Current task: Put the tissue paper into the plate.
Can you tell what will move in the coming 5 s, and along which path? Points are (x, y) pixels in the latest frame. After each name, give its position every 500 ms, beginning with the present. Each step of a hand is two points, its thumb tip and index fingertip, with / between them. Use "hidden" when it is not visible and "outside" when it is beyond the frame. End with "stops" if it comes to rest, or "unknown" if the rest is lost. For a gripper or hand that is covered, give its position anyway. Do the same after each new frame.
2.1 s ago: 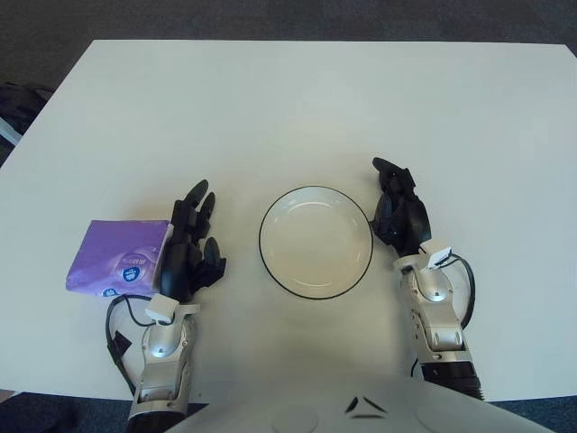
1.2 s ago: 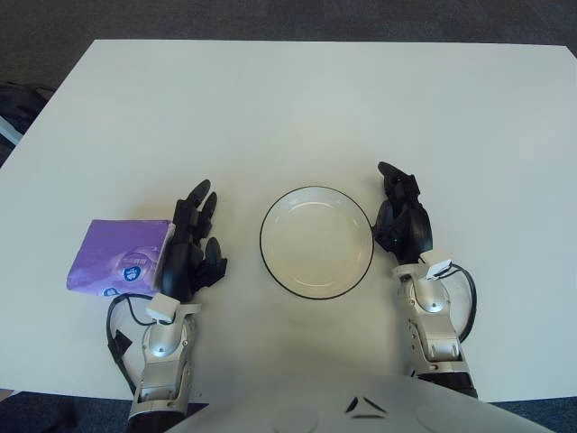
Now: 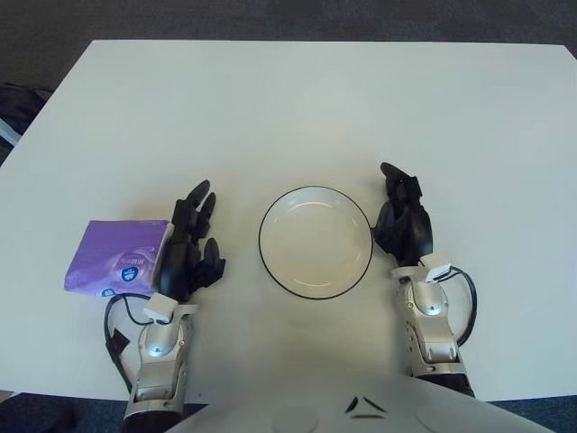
left robot hand: (212, 240)/(207, 181) (215, 223)/(209, 171) (222, 214)/(218, 161) (228, 215)/(226, 154) (221, 218)/(222, 147) (189, 215)/(193, 126) (146, 203)/(147, 101) (103, 190)/(100, 76) (98, 191)/(105, 77) (107, 233)/(142, 130) (102, 253)/(160, 162)
right robot hand: (388, 203)/(382, 165) (386, 202)/(383, 163) (383, 199)/(381, 161) (380, 196)/(379, 158) (378, 193)/(378, 156) (376, 190)/(376, 153) (374, 187)/(373, 151) (372, 184)/(371, 149) stops

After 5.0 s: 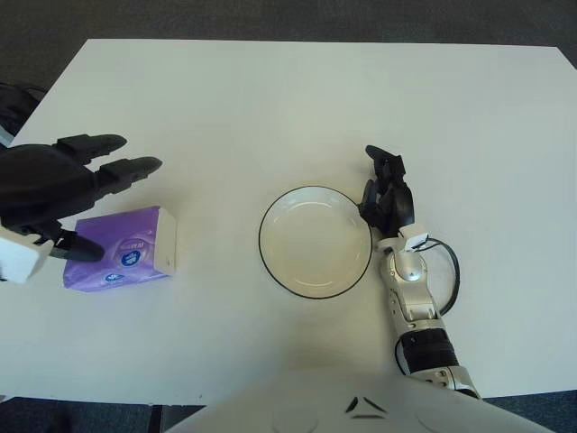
purple tissue pack: (120, 249) (120, 249) (120, 249) (120, 249) (120, 249) (120, 249) (119, 248) (116, 248) (113, 250) (110, 264) (115, 254)
left robot hand: (102, 253)/(160, 162) (107, 260)/(162, 170) (113, 266)/(165, 179) (124, 268)/(165, 188) (136, 270)/(165, 197) (139, 270)/(168, 200) (141, 267)/(168, 201) (138, 267)/(164, 203) (136, 267)/(157, 207) (129, 285)/(147, 219) (128, 276)/(160, 215)

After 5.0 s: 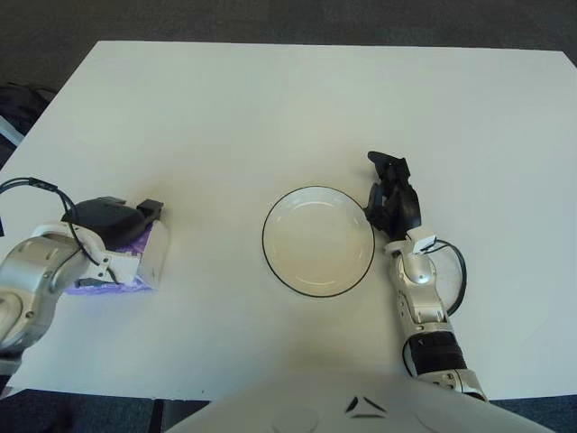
purple tissue pack: (115, 254) (121, 245) (127, 235) (149, 192) (173, 158) (193, 141) (220, 116) (242, 126) (286, 177) (323, 212) (354, 236)
left robot hand: (128, 276)/(160, 215) (128, 265)/(165, 208) (129, 254)/(170, 201) (148, 215)/(190, 159) (172, 184)/(214, 125) (196, 168)/(236, 107) (232, 146)/(264, 78) (259, 161)/(281, 86) (287, 207)/(332, 143) (316, 238)/(369, 178) (345, 260)/(399, 200)
right robot hand: (375, 184)/(370, 154) (375, 184)/(369, 154) (375, 184)/(369, 154) (374, 181)/(368, 152) (375, 177)/(368, 148) (376, 174)/(369, 146) (376, 172)/(369, 144) (377, 171)/(370, 143) (379, 170)/(373, 142) stops

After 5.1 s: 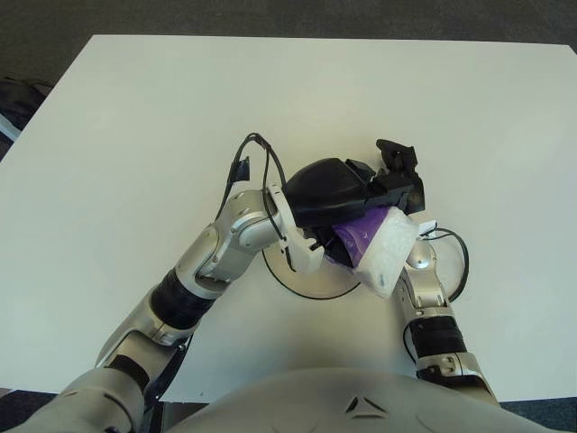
purple tissue pack: (361, 241) (349, 238) (338, 224) (326, 211) (314, 203) (308, 204) (307, 208) (308, 218) (309, 225) stops
left robot hand: (351, 264)/(405, 204) (338, 263)/(390, 197) (330, 250)/(384, 193) (318, 236)/(373, 183) (306, 226)/(360, 174) (300, 228)/(356, 177) (298, 231)/(355, 180) (297, 236)/(360, 179) (293, 240)/(363, 178) (288, 229)/(359, 163) (260, 186)/(305, 116)

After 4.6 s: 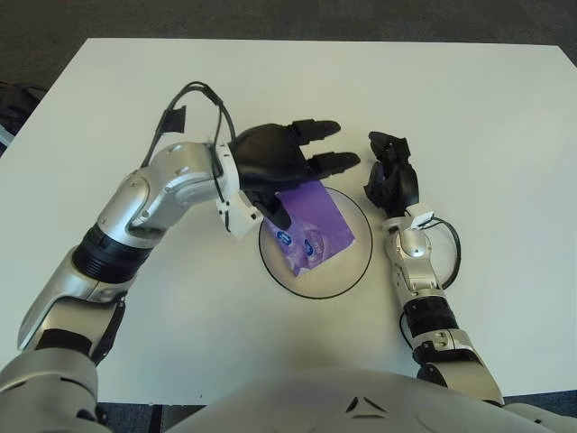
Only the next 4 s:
left robot hand: (287, 226)/(358, 160) (253, 176)/(292, 105) (216, 126)/(224, 60) (214, 145)/(214, 93) (212, 161)/(206, 121) (215, 165)/(205, 124) (218, 169)/(205, 128) (219, 170)/(208, 129) (223, 171)/(215, 131)
right robot hand: (377, 162)/(371, 135) (377, 162)/(371, 135) (378, 161)/(371, 135) (378, 162)/(371, 136) (378, 164)/(371, 137) (378, 165)/(371, 138) (377, 167)/(371, 140) (371, 173)/(371, 145) (367, 172)/(370, 146)

